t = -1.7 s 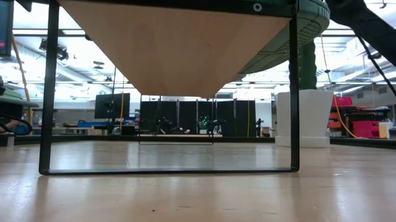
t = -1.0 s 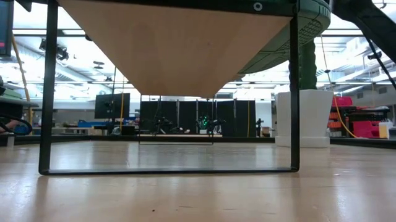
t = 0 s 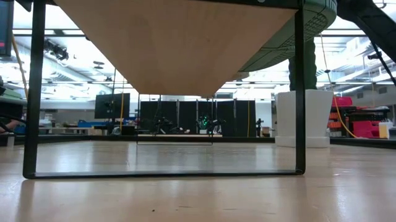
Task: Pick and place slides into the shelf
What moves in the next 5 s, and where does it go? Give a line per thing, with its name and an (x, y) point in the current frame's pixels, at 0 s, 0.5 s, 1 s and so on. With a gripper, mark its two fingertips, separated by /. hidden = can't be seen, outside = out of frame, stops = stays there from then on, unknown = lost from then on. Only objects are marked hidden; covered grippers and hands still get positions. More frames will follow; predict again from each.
wooden shelf with black metal frame: (170, 75) (170, 75) (169, 75) (166, 74) (163, 72) (162, 72) (162, 72) (162, 72) (166, 71) (171, 70) (174, 70)
green slide sandal: (267, 20) (267, 20) (267, 20) (269, 14) (270, 9) (271, 7) (271, 7) (271, 7) (276, 5) (281, 3) (285, 2)
green slide sandal: (247, 52) (247, 52) (247, 51) (248, 48) (248, 45) (248, 43) (248, 43) (248, 43) (253, 42) (259, 40) (263, 39)
beige slide sandal: (209, 68) (209, 68) (209, 68) (206, 66) (203, 64) (201, 64) (200, 64) (200, 64) (204, 63) (208, 62) (211, 62)
beige slide sandal: hidden hidden hidden hidden hidden hidden hidden (114, 49) (119, 55) (125, 60) (129, 60)

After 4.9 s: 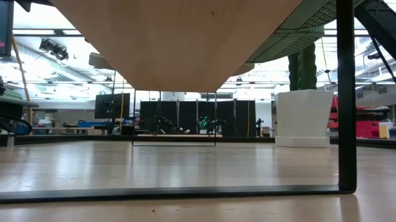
wooden shelf with black metal frame: (173, 70) (177, 70) (181, 70) stops
green slide sandal: (284, 2) (289, 2) (293, 2) stops
green slide sandal: (262, 39) (266, 39) (270, 39) stops
beige slide sandal: (210, 62) (213, 61) (217, 61) stops
beige slide sandal: (129, 60) (132, 61) (134, 62) (136, 63) (136, 63) (136, 63) (136, 63) stops
left gripper: (134, 42)/(134, 36) (134, 42)/(134, 36) (135, 43)/(135, 37) (135, 43)/(135, 37) (126, 43)/(132, 27) stops

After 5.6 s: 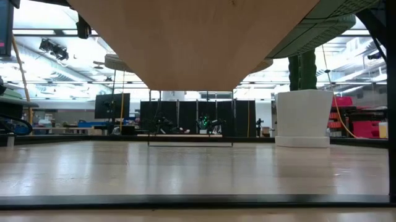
wooden shelf with black metal frame: (192, 68) (192, 68) (187, 68) (187, 68) (187, 68) (186, 67) stops
green slide sandal: (314, 0) (314, 0) (304, 1) (304, 1) (304, 1) (308, 0) (312, 0) stops
green slide sandal: (288, 32) (287, 32) (279, 36) (279, 36) (279, 36) (282, 32) (285, 28) stops
beige slide sandal: (143, 62) (140, 63) (135, 64) (150, 65) (158, 67) (155, 63) (153, 59) stops
left gripper: (126, 43)/(133, 25) (126, 43)/(133, 25) (124, 43)/(132, 25) (123, 42)/(131, 24) (123, 42)/(130, 23) (123, 42)/(130, 23) (123, 42)/(130, 23) (123, 42)/(130, 23) (123, 42)/(130, 23) (120, 39)/(126, 21) (116, 34)/(121, 16)
right gripper: (244, 34)/(244, 28) (244, 34)/(244, 28) (241, 34)/(241, 28) (241, 34)/(241, 28) (241, 34)/(241, 28) (242, 33)/(242, 27) (243, 32)/(243, 26) (243, 32)/(243, 25) (244, 32)/(244, 25) (245, 31)/(245, 23) (248, 28)/(248, 19)

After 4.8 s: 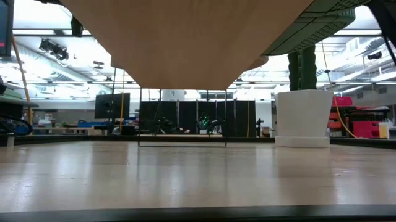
left gripper: (118, 37)/(124, 18) (113, 30)/(118, 12) (111, 27)/(116, 10) (108, 20)/(111, 6) (107, 18)/(110, 5) (106, 17)/(110, 5) (106, 17)/(110, 5) (106, 17)/(110, 5) (106, 17)/(110, 5) (107, 19)/(110, 6) (108, 21)/(111, 7)
right gripper: (246, 30)/(246, 21) (251, 26)/(251, 17) (263, 30)/(263, 23) (282, 42)/(282, 38) (290, 46)/(290, 43) (295, 47)/(295, 44) (302, 50)/(302, 48) (305, 55)/(306, 52) (308, 59)/(309, 56) (308, 65)/(309, 63) (308, 70)/(308, 68)

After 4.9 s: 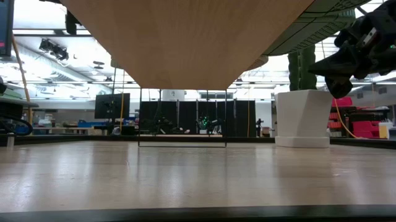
left gripper: (107, 21)/(110, 7) (109, 21)/(112, 7) (115, 21)/(115, 10) (104, 13)/(102, 6) (97, 13)/(95, 9) (97, 25)/(96, 23) (100, 38)/(99, 36) (101, 46)/(100, 44) (102, 53)/(102, 51) stops

